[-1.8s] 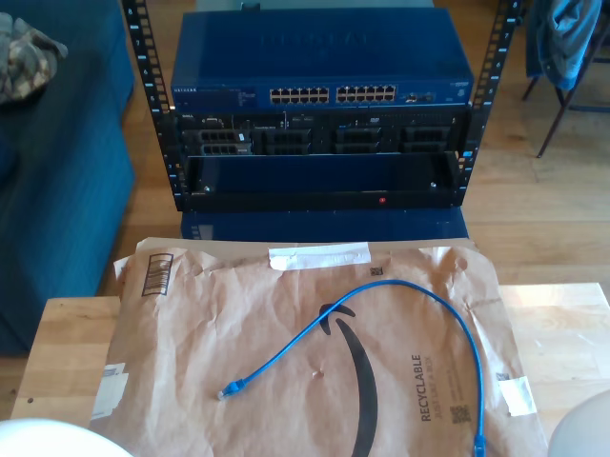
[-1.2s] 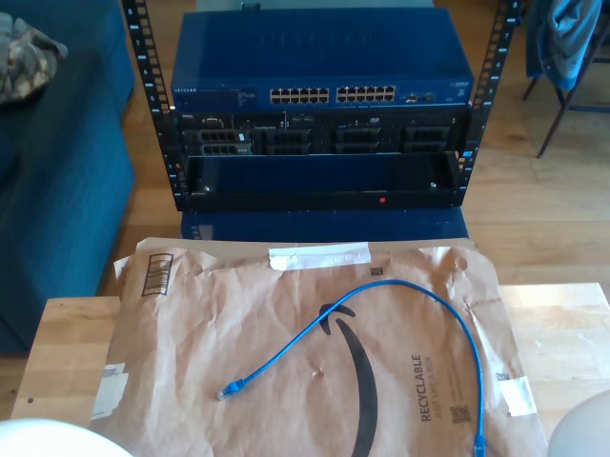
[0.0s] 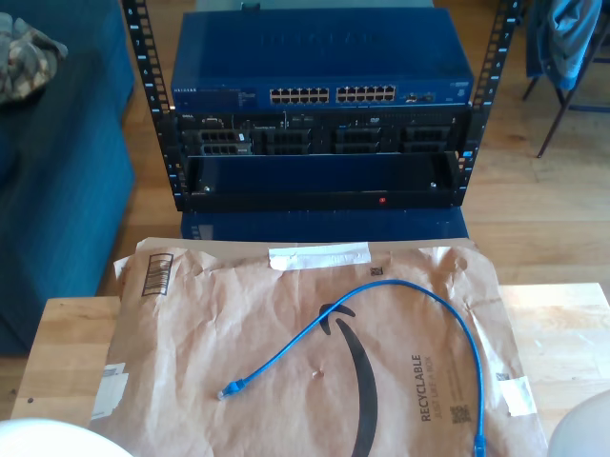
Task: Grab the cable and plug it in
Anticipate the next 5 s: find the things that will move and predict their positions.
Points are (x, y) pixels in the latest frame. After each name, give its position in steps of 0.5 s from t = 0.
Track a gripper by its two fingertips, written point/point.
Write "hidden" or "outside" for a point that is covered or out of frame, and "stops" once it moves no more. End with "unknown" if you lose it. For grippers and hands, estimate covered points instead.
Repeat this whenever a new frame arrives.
robot's left gripper: outside outside outside outside outside outside outside outside outside outside/(55, 414) (73, 455)/(90, 395)
robot's right gripper: outside outside outside outside outside outside outside outside (579, 317)/outside (384, 279)/(415, 338) (269, 313)/(299, 370)

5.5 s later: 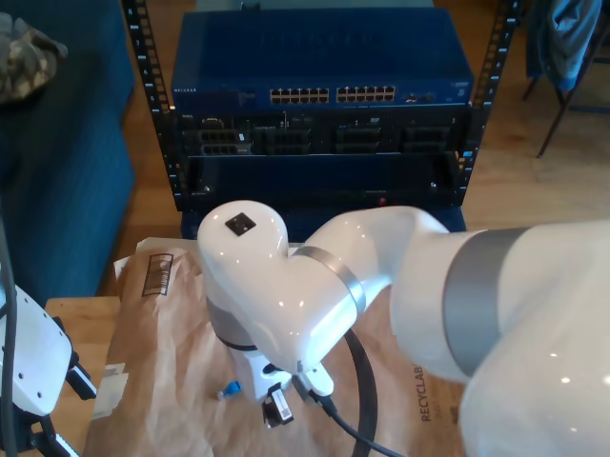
blue ethernet cable: (396, 283) (396, 283) (396, 283) (396, 283) (398, 286) (476, 291) (514, 313) (537, 338) (532, 304) (531, 281) (536, 269)
robot's left gripper: outside/(89, 396) outside/(89, 397) (73, 455)/(89, 393) (73, 454)/(89, 393) (72, 453)/(88, 392) (125, 417)/(140, 357) (216, 331)/(230, 275) (226, 342)/(238, 285) (278, 258)/(286, 197) (291, 225)/(298, 161) (320, 191)/(328, 124)
robot's right gripper: (247, 362)/(276, 415) (246, 349)/(265, 403) (249, 360)/(260, 390) (247, 362)/(258, 387) (252, 374)/(256, 383) (316, 309)/(317, 314) (443, 293)/(443, 298) (439, 286)/(440, 291) (431, 234)/(431, 239) (484, 191)/(485, 195) (481, 158)/(481, 163)

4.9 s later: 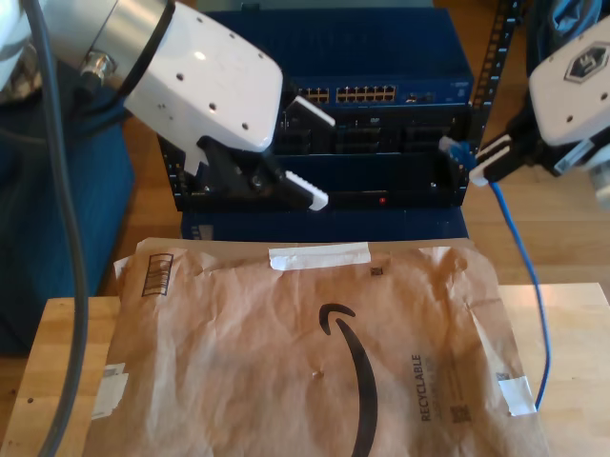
blue ethernet cable: (534, 276) (523, 273) (510, 280) (501, 287) (496, 289) (495, 289) (495, 289) (493, 290) (487, 292) (480, 294) (470, 292)
robot's left gripper: (317, 193)/(324, 127) (339, 166)/(344, 98) (351, 160)/(355, 98) (352, 157)/(357, 102) (354, 160)/(360, 109) (360, 160)/(365, 122) (361, 160)/(365, 130) (362, 163)/(366, 139) (365, 160)/(367, 145) (364, 161)/(365, 153) (340, 155)/(341, 147)
robot's right gripper: (481, 168)/(482, 172) (458, 148)/(459, 153) (419, 153)/(421, 159) (410, 164)/(412, 170) (402, 167)/(403, 173) (400, 167)/(401, 173) (400, 168)/(402, 173) (400, 168)/(401, 173) (400, 167)/(401, 173) (392, 171)/(394, 177) (407, 75)/(419, 152)

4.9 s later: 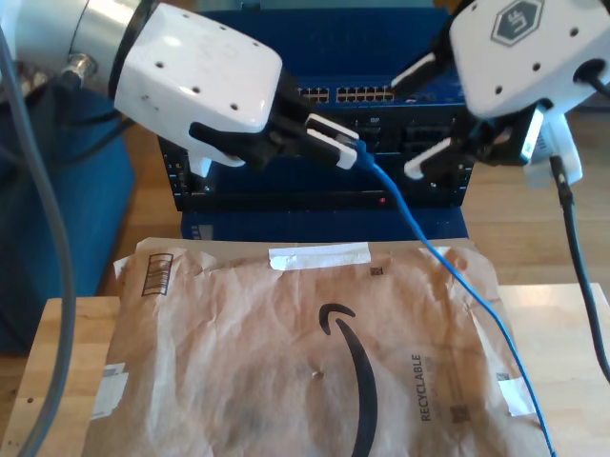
blue ethernet cable: (475, 295) (453, 282) (431, 268) (424, 256) (434, 249) (434, 249) (436, 248) (445, 244) (460, 242) (464, 256) (496, 272)
robot's left gripper: (345, 153)/(346, 145) (296, 115)/(298, 114) (285, 96)/(289, 97) (274, 78)/(279, 80) (267, 63)/(274, 65) (266, 66)/(274, 69) (266, 68)/(273, 70) (265, 68)/(273, 70) (264, 67)/(272, 69) (228, 52)/(283, 70) (191, 81)/(213, 90)
robot's right gripper: (404, 89)/(417, 163) (409, 73)/(427, 159) outside/(455, 93) outside/(371, 108) (335, 22)/(340, 136) (313, 30)/(317, 106) (301, 36)/(303, 89) (297, 49)/(298, 78) (292, 57)/(293, 72) (289, 70)/(290, 83) (363, 87)/(362, 97)

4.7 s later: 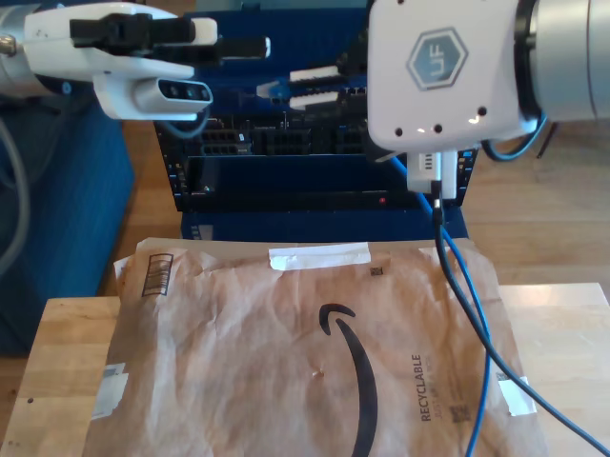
blue ethernet cable: (462, 267) (518, 276) (568, 284) (590, 290) (593, 300) (592, 300) (590, 302) (579, 303) (569, 304) (549, 308) (529, 310)
robot's left gripper: (210, 36)/(258, 53) (160, 154)/(169, 155) (17, 267)/(29, 233) outside outside outside outside outside stops
robot's right gripper: (300, 86)/(301, 98) (409, 95)/(408, 105) (459, 109)/(457, 118) (479, 133)/(477, 141) (478, 148)/(477, 156) (479, 150)/(477, 157) (477, 153)/(476, 160) (476, 166)/(475, 174) (442, 162)/(441, 169) (439, 130)/(438, 137) (397, 161)/(397, 168)

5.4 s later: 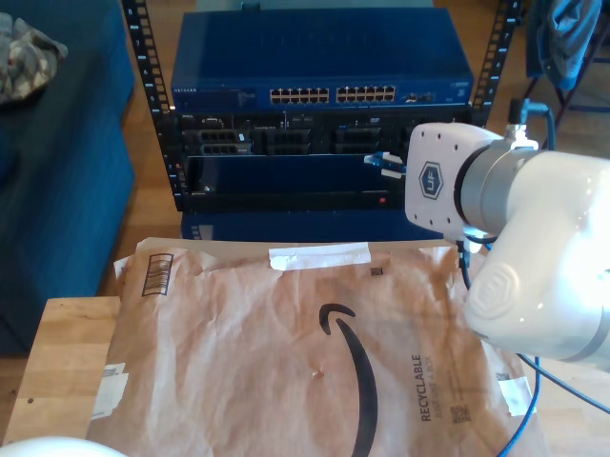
blue ethernet cable: (526, 309) (536, 300) (535, 285) (526, 274) (519, 268) (511, 263) (493, 261) (480, 259) (478, 256) (482, 253) (474, 251)
robot's right gripper: (394, 162)/(394, 169) (432, 145)/(431, 151) (446, 153)/(446, 159) (433, 117)/(432, 123) (419, 113)/(419, 118) (424, 122)/(423, 126) (406, 115)/(404, 120) (395, 109)/(394, 113) (400, 112)/(399, 116) (398, 117)/(397, 121) (389, 112)/(388, 116)

